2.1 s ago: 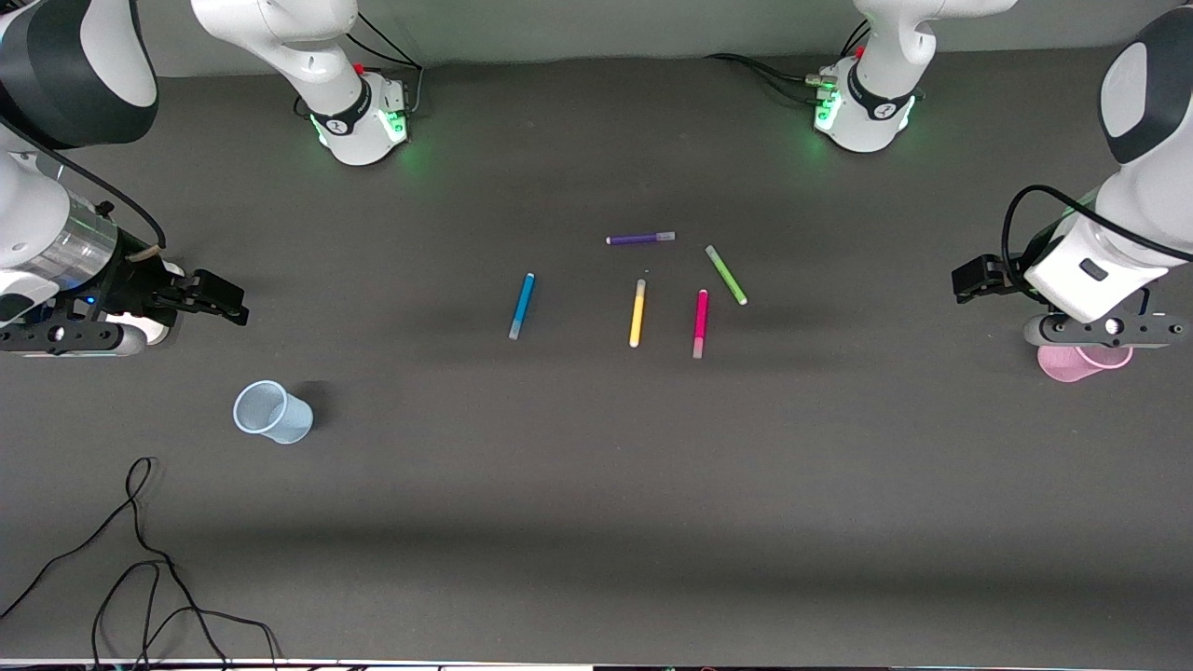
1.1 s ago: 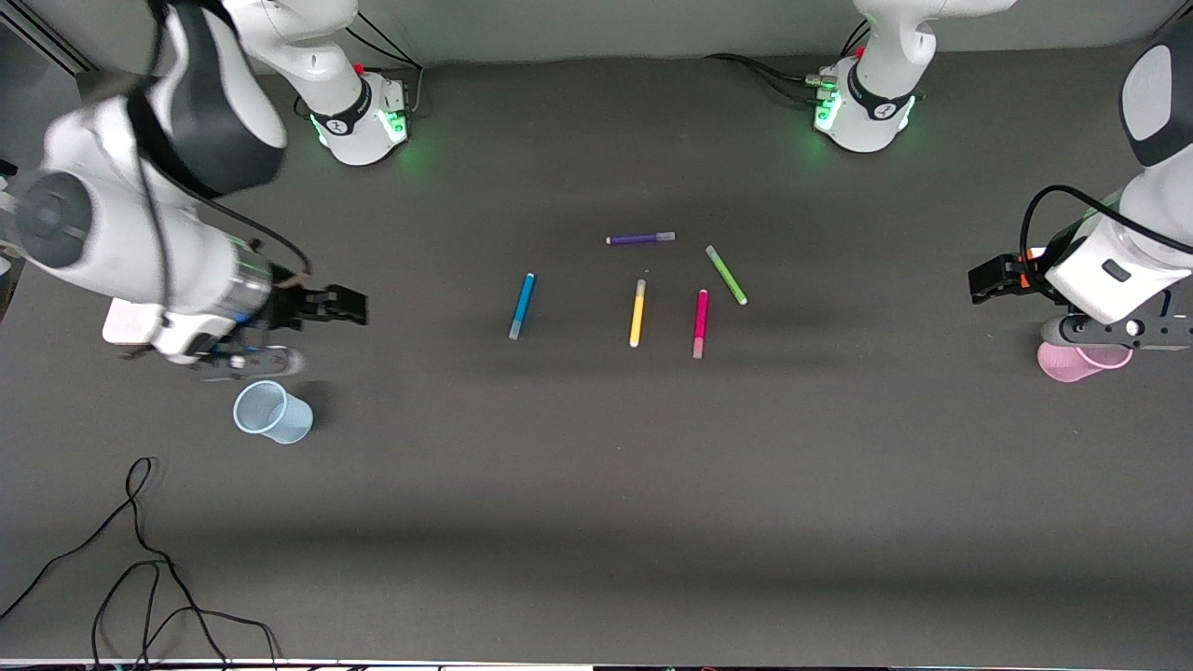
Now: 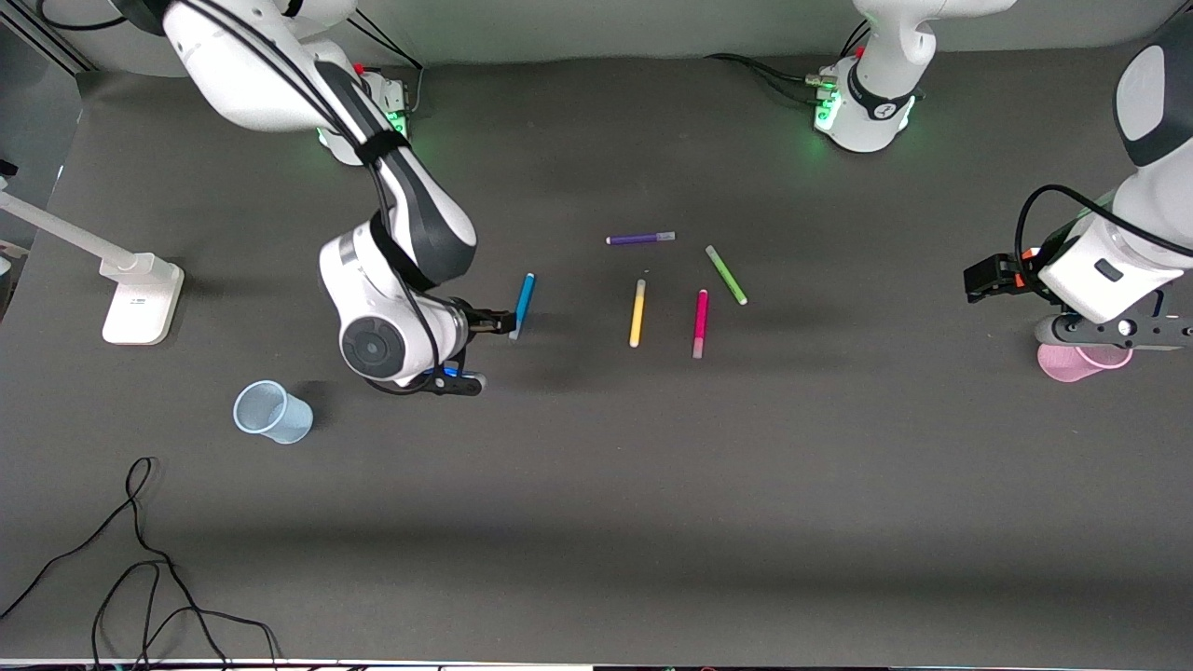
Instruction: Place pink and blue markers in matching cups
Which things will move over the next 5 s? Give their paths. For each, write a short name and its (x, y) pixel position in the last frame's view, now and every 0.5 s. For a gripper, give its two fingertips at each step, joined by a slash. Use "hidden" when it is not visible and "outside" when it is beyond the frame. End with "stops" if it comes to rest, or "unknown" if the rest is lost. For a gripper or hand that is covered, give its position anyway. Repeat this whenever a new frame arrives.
blue marker: (522, 306) (522, 306) (522, 306) (522, 306) (522, 306) (526, 306) (513, 313) (457, 338) (402, 363) (348, 381) (293, 394)
robot's left gripper: (972, 295)/(1048, 297) (924, 289)/(997, 293) (842, 282)/(908, 292) (759, 307)/(817, 318) (715, 354)/(765, 362) (707, 336)/(754, 345) (668, 302)/(714, 309) (674, 318)/(715, 327) (677, 323)/(713, 330) (681, 325)/(713, 332) (686, 325)/(730, 332)
robot's right gripper: (455, 311)/(506, 316) (475, 317)/(523, 323) (489, 330)/(534, 337) (491, 333)/(536, 341) (501, 330)/(543, 337) (516, 330)/(528, 332) (519, 331)/(526, 332) (494, 342)/(503, 344) (415, 385)/(424, 386) (295, 425)/(307, 426) (219, 447)/(231, 446)

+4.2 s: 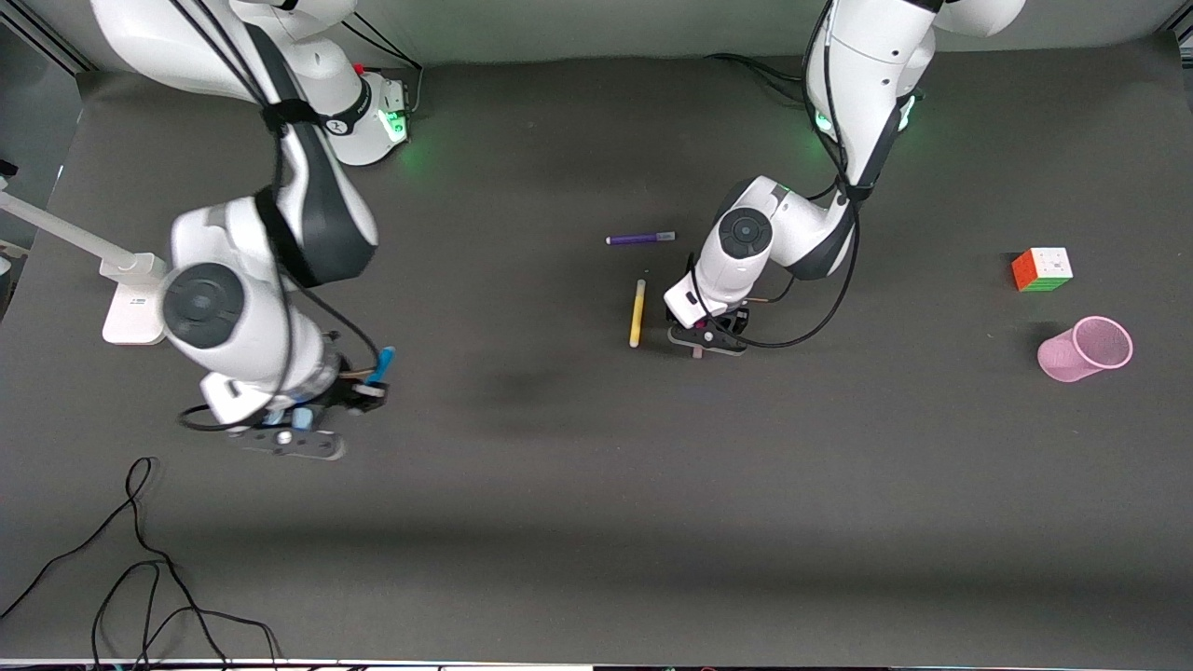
blue marker: (377, 375) (322, 387) (268, 400) (259, 402) (264, 401) (270, 408) stops
pink marker: (701, 322) (701, 322) (701, 322) (704, 324) (706, 326) hidden hidden (1038, 310) (1091, 317) (1145, 325) (1136, 332)
robot's left gripper: (680, 325)/(711, 331) (682, 323)/(723, 330) (688, 325)/(728, 332) (701, 330)/(712, 332) (704, 332)/(712, 334) (776, 312)/(787, 313) (904, 300)/(918, 302) (1034, 306)/(1048, 310) (1111, 312)/(1125, 318) (1139, 321)/(1149, 330) (1124, 331)/(1131, 340)
robot's right gripper: (359, 403)/(369, 405) (236, 444)/(248, 443) (231, 442)/(242, 440) (237, 428)/(247, 427) (241, 422)/(251, 421) (231, 422)/(261, 419) (212, 422)/(271, 416) (210, 413)/(270, 406) (192, 361)/(254, 350) (168, 297)/(233, 286) (174, 266)/(244, 257)

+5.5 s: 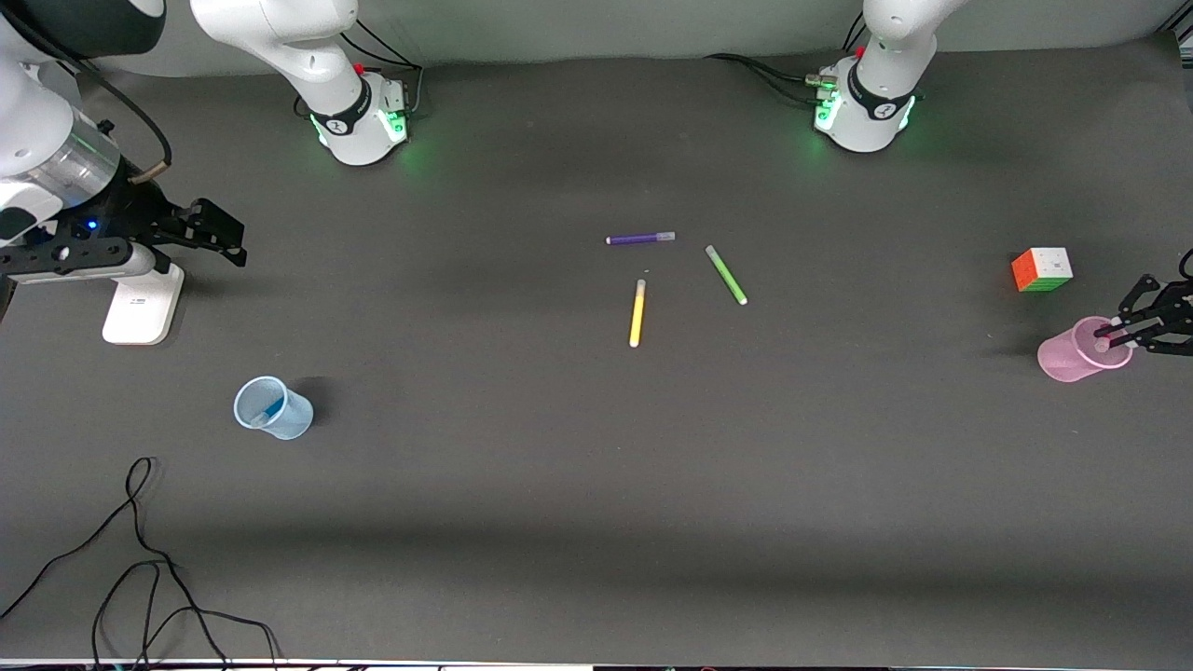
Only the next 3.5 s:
pink marker: (1115, 339) (1101, 345) (1087, 352) stops
robot's left gripper: (1097, 336)/(1103, 345) (1085, 340)/(1095, 355) (1094, 325)/(1129, 374) (1140, 327)/(1188, 375) (1062, 291)/(1128, 321) (968, 271)/(1041, 282) stops
robot's right gripper: (171, 268)/(241, 261) (183, 272)/(252, 265) (197, 270)/(263, 261) (194, 270)/(261, 262) (195, 270)/(261, 262) (195, 270)/(261, 263) (206, 278)/(270, 270) (208, 281)/(272, 273)

